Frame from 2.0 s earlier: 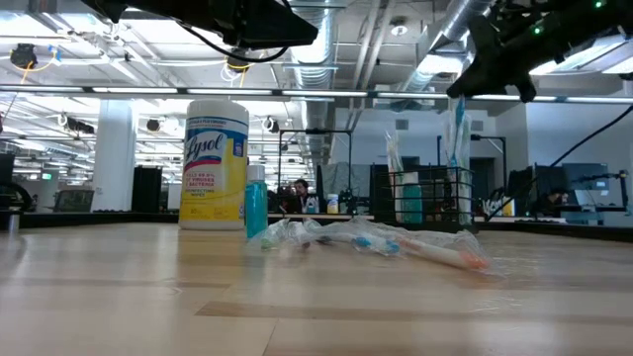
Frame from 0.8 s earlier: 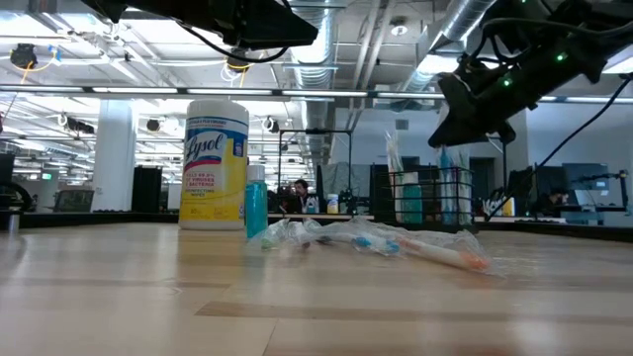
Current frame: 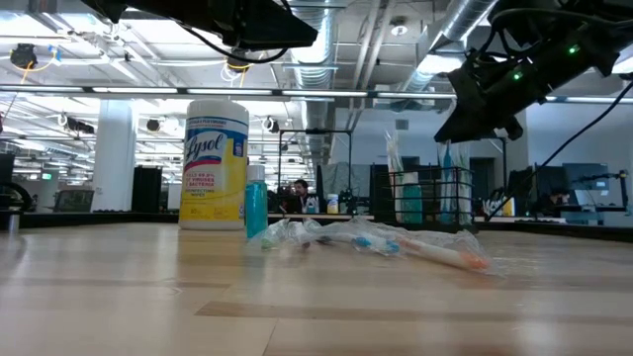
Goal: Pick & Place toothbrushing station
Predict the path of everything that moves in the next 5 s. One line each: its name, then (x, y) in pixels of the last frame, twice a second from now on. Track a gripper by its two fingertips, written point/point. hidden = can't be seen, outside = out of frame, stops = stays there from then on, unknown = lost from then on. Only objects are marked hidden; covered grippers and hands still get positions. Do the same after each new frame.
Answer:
robot's left gripper: (313, 41)/(316, 36) (313, 41)/(316, 37) (313, 41)/(316, 37) (307, 41)/(310, 37) (269, 105)/(272, 100) (234, 156)/(239, 153) (220, 175)/(227, 171) (234, 200)/(246, 201) (247, 209)/(263, 211) (256, 217)/(273, 221) (264, 219)/(269, 220)
robot's right gripper: (435, 140)/(439, 142) (435, 132)/(441, 136) (437, 80)/(442, 87) (437, 43)/(438, 55) (427, 72)/(429, 81) (423, 89)/(425, 97) stops

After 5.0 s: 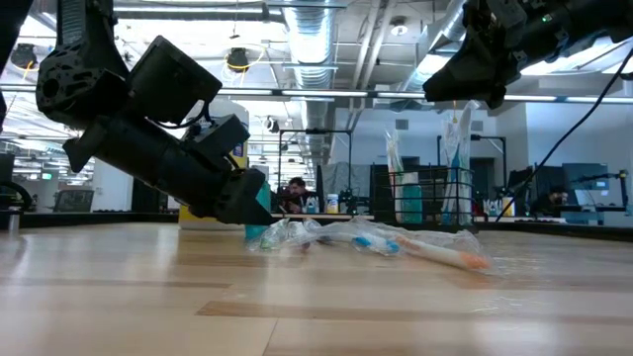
small teal mouthwash bottle: (258, 204) (259, 196) (251, 169) (246, 155) (244, 140) (240, 135) (235, 132) stops
robot's left gripper: (264, 219)/(269, 220) (270, 220)/(273, 221) (258, 188)/(260, 187) (253, 179)/(253, 174) (249, 164)/(248, 157) (241, 161)/(238, 153) (238, 160)/(235, 152) stops
robot's right gripper: (424, 90)/(426, 98) (424, 91)/(426, 99) (422, 70)/(420, 79) (420, 53)/(415, 65) (363, 49)/(358, 62) (312, 62)/(307, 77) (286, 75)/(280, 90) (285, 77)/(278, 95) (280, 68)/(272, 92) (277, 66)/(270, 87) (257, 85)/(250, 108)

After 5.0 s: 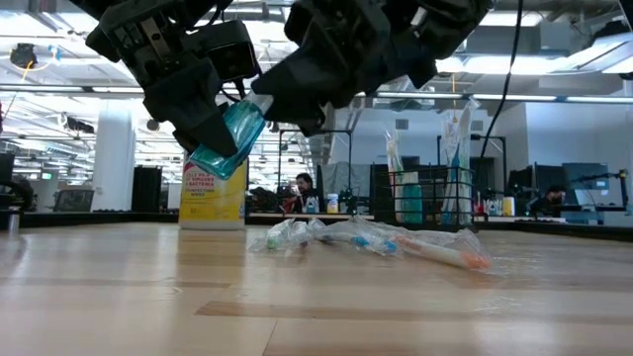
small teal mouthwash bottle: (232, 134) (232, 133) (231, 133) (230, 133) (230, 134) (230, 134) (258, 122) (292, 107) (355, 97) (395, 105) (408, 101)
robot's left gripper: (237, 163)/(234, 156) (238, 163)/(235, 155) (238, 163)/(234, 156) (238, 163)/(235, 155) (237, 164)/(234, 157) (238, 165)/(233, 154) (245, 161)/(238, 149) (238, 133)/(232, 119) (248, 119)/(244, 104) (256, 108)/(252, 91) (258, 104)/(254, 88)
robot's right gripper: (257, 85)/(250, 108) (239, 98)/(235, 117) (242, 103)/(238, 115) (241, 100)/(238, 114) (241, 107)/(239, 117) (242, 104)/(239, 114) (252, 98)/(249, 108) (295, 85)/(292, 94) (353, 81)/(351, 89) (393, 100)/(394, 105) (403, 93)/(404, 98)

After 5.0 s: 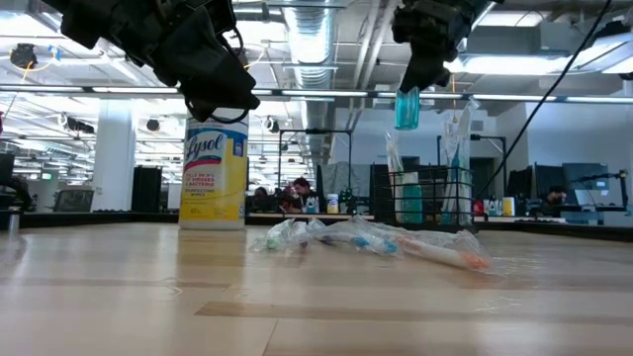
small teal mouthwash bottle: (408, 101) (413, 115) (418, 130) (419, 143) (420, 152) (423, 162) (426, 171) (424, 169) (424, 163) (422, 152) (427, 160)
robot's right gripper: (403, 93)/(404, 98) (411, 102)/(413, 106) (412, 121)/(414, 124) (413, 137)/(414, 140) (415, 141)/(416, 144) (415, 149)/(416, 152) (419, 159)/(420, 161) (416, 154)/(417, 157) (418, 152)/(419, 155) (415, 141)/(416, 145) (420, 148)/(421, 152)

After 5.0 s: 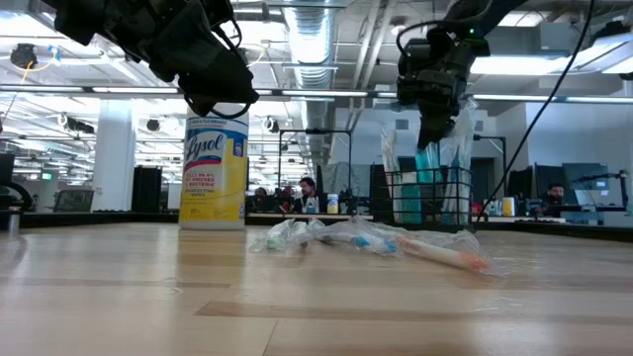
small teal mouthwash bottle: (427, 160) (427, 175) (426, 182) (423, 183) (423, 186) (424, 190) (425, 194) stops
robot's right gripper: (420, 148)/(421, 152) (422, 161)/(423, 165) (420, 168)/(421, 172) (419, 171)/(419, 174) (417, 173)/(418, 176) (418, 174)/(419, 178) (417, 177)/(418, 181) (421, 177)/(423, 182) (423, 166)/(425, 171) (422, 162)/(423, 167) (425, 152)/(426, 157)

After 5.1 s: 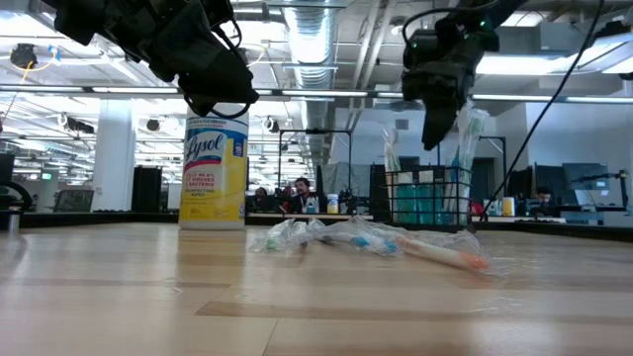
wrapped green and white toothbrush: (280, 235) (280, 235) (280, 235) (280, 235) (280, 235) (283, 235) (274, 235) (260, 201) (270, 115) (266, 52) (265, 8)
robot's left gripper: (257, 98)/(251, 81) (257, 98)/(251, 81) (258, 167)/(264, 157) (251, 221)/(262, 214) (266, 230)/(279, 222) (269, 227)/(283, 218) (284, 239)/(294, 234) (286, 228)/(286, 228) (296, 96)/(296, 96) (290, 14)/(290, 14) outside
robot's right gripper: (424, 144)/(426, 150) (424, 101)/(424, 110) (446, 75)/(442, 87) (464, 78)/(460, 89) (460, 80)/(457, 90) (460, 81)/(457, 91) (460, 80)/(457, 90) (460, 79)/(457, 89) (418, 50)/(415, 62) (379, 11)/(377, 26) outside

